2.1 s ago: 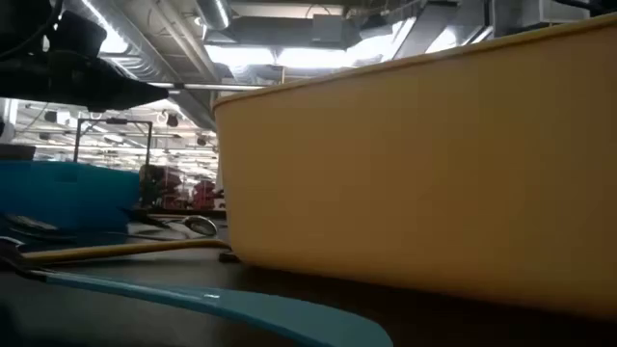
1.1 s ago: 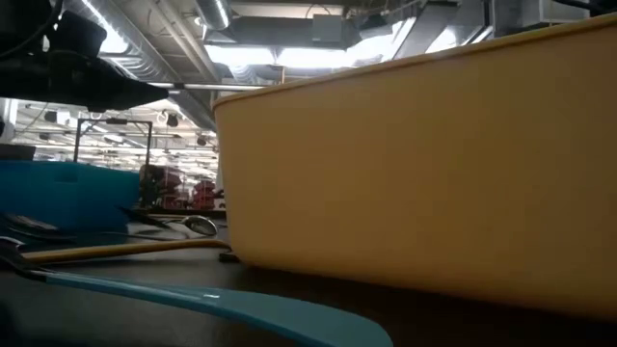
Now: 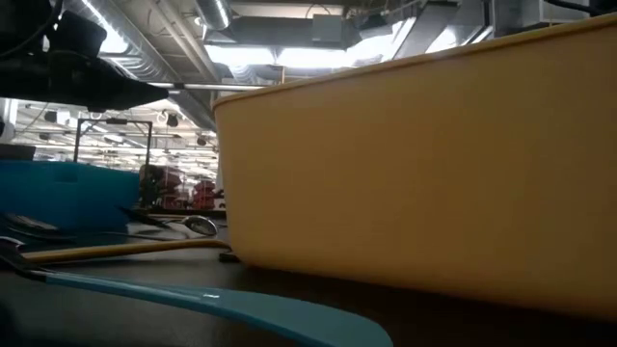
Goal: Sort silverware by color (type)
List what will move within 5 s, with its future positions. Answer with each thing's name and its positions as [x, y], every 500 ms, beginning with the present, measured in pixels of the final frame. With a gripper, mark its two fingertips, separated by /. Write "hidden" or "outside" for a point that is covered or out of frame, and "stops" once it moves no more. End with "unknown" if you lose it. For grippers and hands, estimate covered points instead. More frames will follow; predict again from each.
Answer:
right gripper: outside outside [565, 145]/[549, 147] [519, 167]/[502, 169] [495, 188]/[478, 188] [472, 209]/[455, 206] [453, 223]/[437, 219] [442, 226]/[431, 222] [437, 225]/[433, 223] [438, 222]/[434, 220] [443, 209]/[439, 207]

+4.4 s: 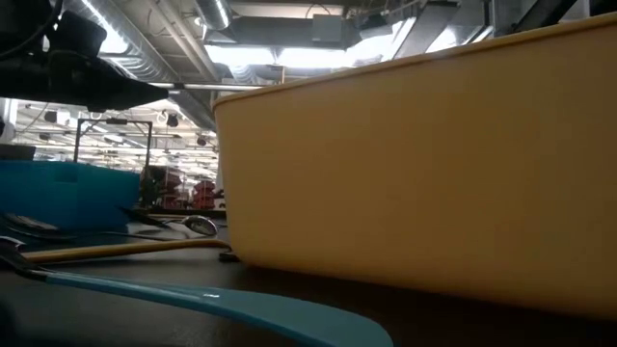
left gripper: [169, 94]/[167, 92] [169, 94]/[167, 92] [169, 94]/[167, 92] [169, 94]/[167, 92] [169, 94]/[167, 92] [169, 94]/[167, 92] [169, 92]/[167, 89] [169, 87]/[167, 84] [170, 81]/[168, 78] [174, 55]/[173, 60] [177, 30]/[178, 41]
right gripper: [437, 225]/[433, 223] [442, 211]/[438, 209] [446, 198]/[443, 196] [443, 161]/[439, 160] [425, 145]/[421, 144] [410, 176]/[406, 175] [407, 204]/[401, 202] [408, 207]/[399, 204] stops

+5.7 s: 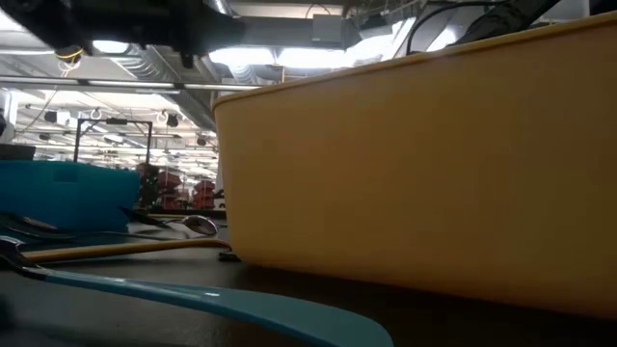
left gripper: [245, 25]/[236, 40] [294, 73]/[276, 80] [287, 147]/[268, 148] [274, 204]/[256, 201] [268, 222]/[253, 218] [265, 223]/[255, 220] [262, 223]/[258, 221] [262, 202]/[258, 200] [280, 147]/[276, 147] [314, 96]/[310, 96] [345, 82]/[340, 83]
right gripper: [410, 208]/[397, 205] [413, 166]/[399, 164] [418, 142]/[405, 141] [422, 129]/[408, 128] [422, 127]/[409, 126] [423, 129]/[410, 128] [424, 130]/[411, 129] [453, 116]/[440, 116] [461, 108]/[447, 108] stops

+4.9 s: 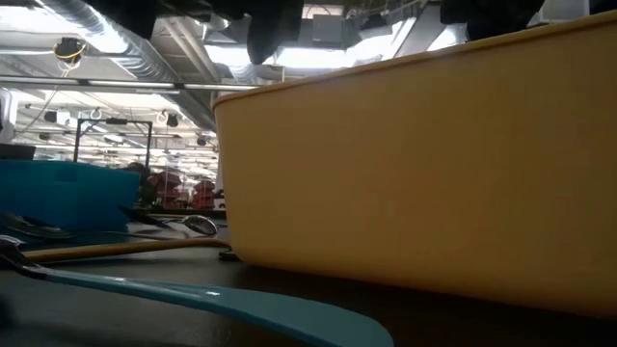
left gripper: [338, 78]/[334, 79] [364, 97]/[358, 98] [384, 115]/[376, 116] [392, 91]/[364, 100] [366, 39]/[342, 50] [295, 24]/[287, 34] [248, 19]/[241, 27] [244, 29]/[239, 37] stops
right gripper: [458, 110]/[444, 110] [456, 109]/[442, 109] [455, 108]/[442, 108] [453, 108]/[440, 108] [429, 112]/[415, 112] [403, 135]/[389, 135] [384, 173]/[370, 172] [368, 218]/[355, 214] [366, 223]/[355, 220] [364, 215]/[359, 212] [364, 189]/[359, 187]

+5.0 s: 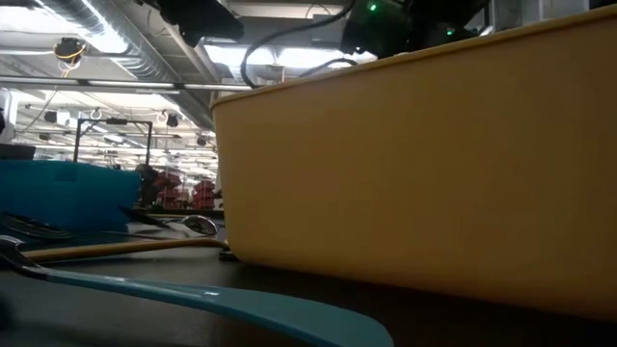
left gripper: [244, 30]/[239, 38] [244, 30]/[239, 38] [243, 31]/[238, 39] [243, 31]/[238, 39] [241, 32]/[237, 40] [240, 35]/[236, 42] [239, 37]/[235, 44] [238, 39]/[234, 46] [238, 40]/[234, 47] [237, 54]/[233, 60] [228, 104]/[226, 108]
right gripper: [364, 189]/[359, 187] [364, 204]/[355, 201] [361, 224]/[353, 221] [358, 221]/[354, 219] [353, 169]/[349, 168] [366, 169]/[362, 168] [384, 182]/[380, 181] [401, 195]/[398, 193] [421, 215]/[413, 212] [429, 220]/[417, 217] [429, 220]/[417, 217]

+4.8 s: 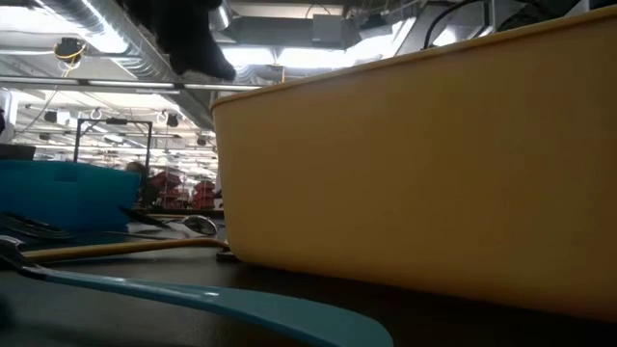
dark metal fork: [168, 222] [168, 222] [168, 222] [167, 222] [165, 221] [172, 219] [200, 187] [195, 107] [91, 134] hidden hidden
left gripper: [235, 73]/[230, 80] [218, 151]/[218, 151] [197, 215]/[201, 209] [191, 223]/[195, 215] [183, 229]/[187, 221] [189, 224]/[193, 220] [218, 191]/[220, 190] [216, 113]/[219, 112] [120, 141]/[124, 139] [50, 179]/[62, 176] [22, 202]/[42, 198]

